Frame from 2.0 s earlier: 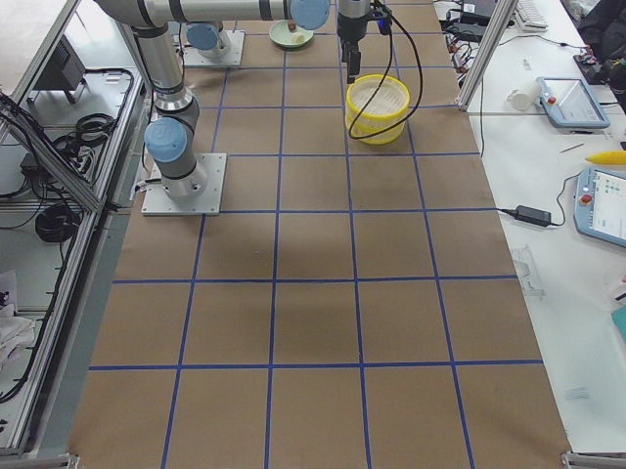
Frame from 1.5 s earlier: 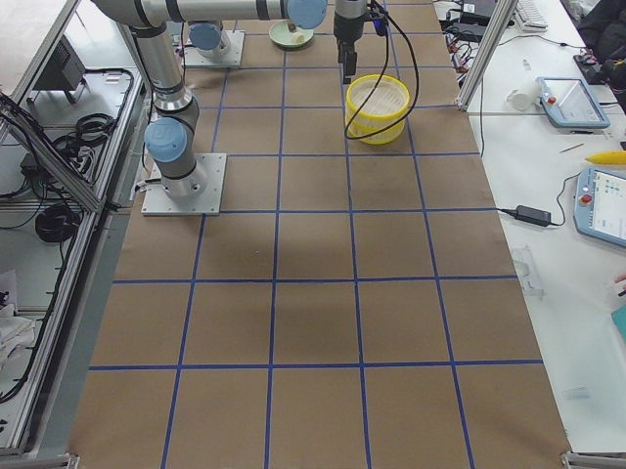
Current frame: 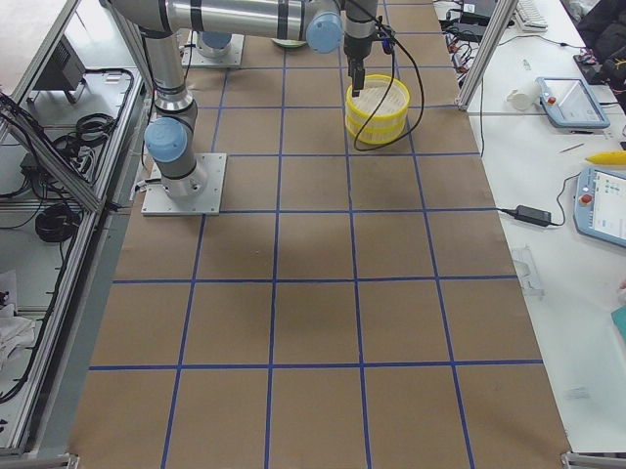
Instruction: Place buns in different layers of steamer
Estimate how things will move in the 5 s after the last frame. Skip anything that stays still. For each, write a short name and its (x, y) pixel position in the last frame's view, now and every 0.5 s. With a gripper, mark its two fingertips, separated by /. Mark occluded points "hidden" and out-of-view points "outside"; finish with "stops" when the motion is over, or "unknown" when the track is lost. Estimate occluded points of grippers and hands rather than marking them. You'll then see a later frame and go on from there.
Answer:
yellow steamer top layer: (378, 102) (378, 102) (378, 102) (378, 102) (378, 102) (377, 102) (377, 102) (376, 102) (373, 103) (369, 104) (366, 108)
robot's left gripper: (310, 19)/(317, 30) (304, 23)/(311, 35) (301, 27)/(308, 38) (300, 29)/(306, 40) (297, 30)/(303, 39) (296, 29)/(302, 36) (297, 32)/(303, 39) (296, 33)/(301, 40) (300, 34)/(301, 36) (319, 18)/(321, 19) (349, 18)/(349, 19)
robot's right gripper: (351, 78)/(355, 97) (362, 86)/(364, 104) (367, 94)/(370, 112) (375, 101)/(377, 120) (378, 108)/(380, 126) (378, 118)/(380, 129) (378, 122)/(379, 127) (377, 123)/(378, 124) (380, 114)/(380, 115) (380, 116)/(380, 118) (371, 135)/(371, 137)

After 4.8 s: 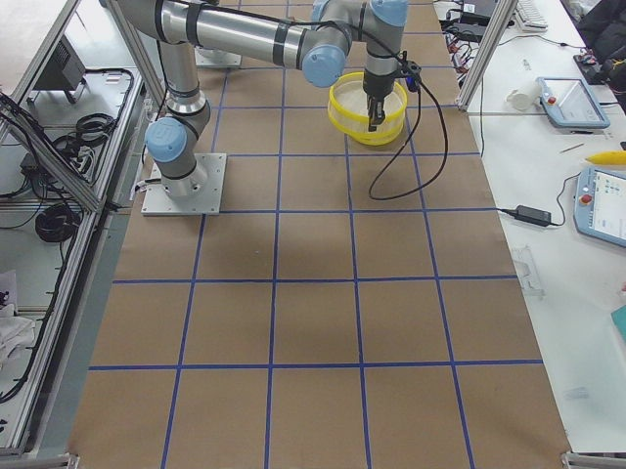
yellow steamer top layer: (367, 105) (366, 114) (365, 124) (365, 129) (365, 130) (367, 125) (370, 116) (373, 109) (376, 103) stops
robot's left gripper: (339, 14)/(340, 14) (364, 30)/(364, 31) (377, 65)/(378, 65) (371, 88)/(372, 88) (367, 93)/(370, 93) (366, 83)/(377, 82) (367, 64)/(380, 65) (353, 31)/(362, 39) (329, 19)/(334, 30) (305, 10)/(310, 23) (300, 10)/(303, 22)
robot's right gripper: (373, 127)/(373, 129) (371, 144)/(372, 146) (372, 150)/(373, 152) (373, 154)/(373, 156) (373, 155)/(373, 157) (374, 155)/(374, 157) (376, 149)/(377, 151) (381, 128)/(382, 130) (385, 116)/(385, 118) (382, 116)/(383, 118) (381, 120)/(381, 121)

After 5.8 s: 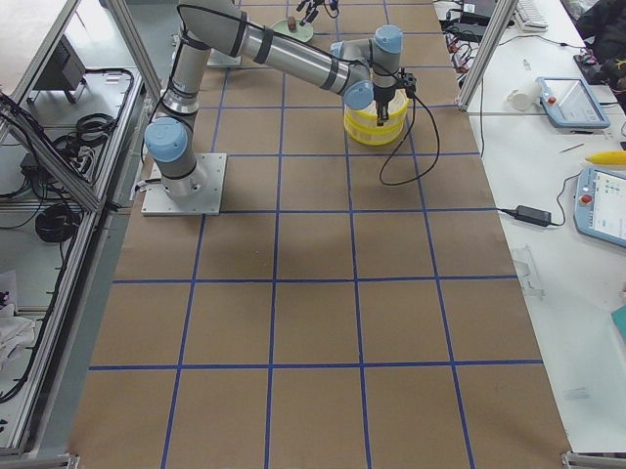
robot's left gripper: (298, 13)/(301, 26) (297, 15)/(300, 28) (295, 12)/(297, 26) (294, 15)/(296, 28) (290, 15)/(293, 27) (290, 16)/(292, 29) (291, 21)/(294, 30) (294, 21)/(295, 24) (310, 16)/(311, 18) (344, 10)/(346, 11) (370, 25)/(372, 24)
robot's right gripper: (380, 124)/(380, 126) (379, 125)/(379, 126) (379, 125)/(379, 128) (379, 107)/(381, 123) (374, 98)/(378, 117) (366, 92)/(370, 111) (362, 81)/(367, 101) (353, 82)/(358, 102) (351, 78)/(356, 99) (350, 83)/(357, 104) (351, 84)/(357, 105)

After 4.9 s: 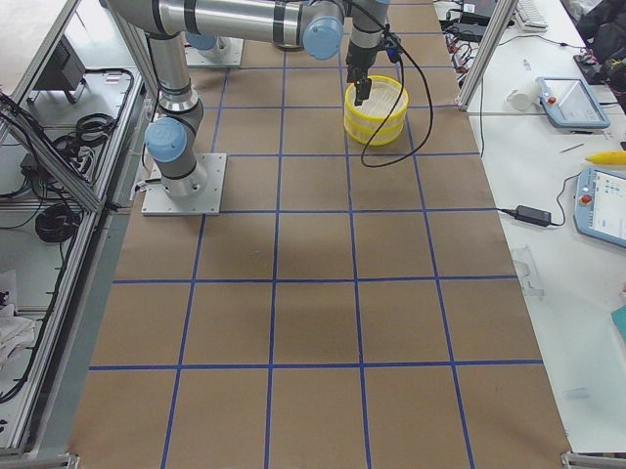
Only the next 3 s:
robot's left gripper: (368, 22)/(371, 22) (378, 56)/(380, 55) (372, 77)/(376, 76) (367, 73)/(381, 69) (370, 54)/(382, 56) (360, 9)/(366, 19) outside

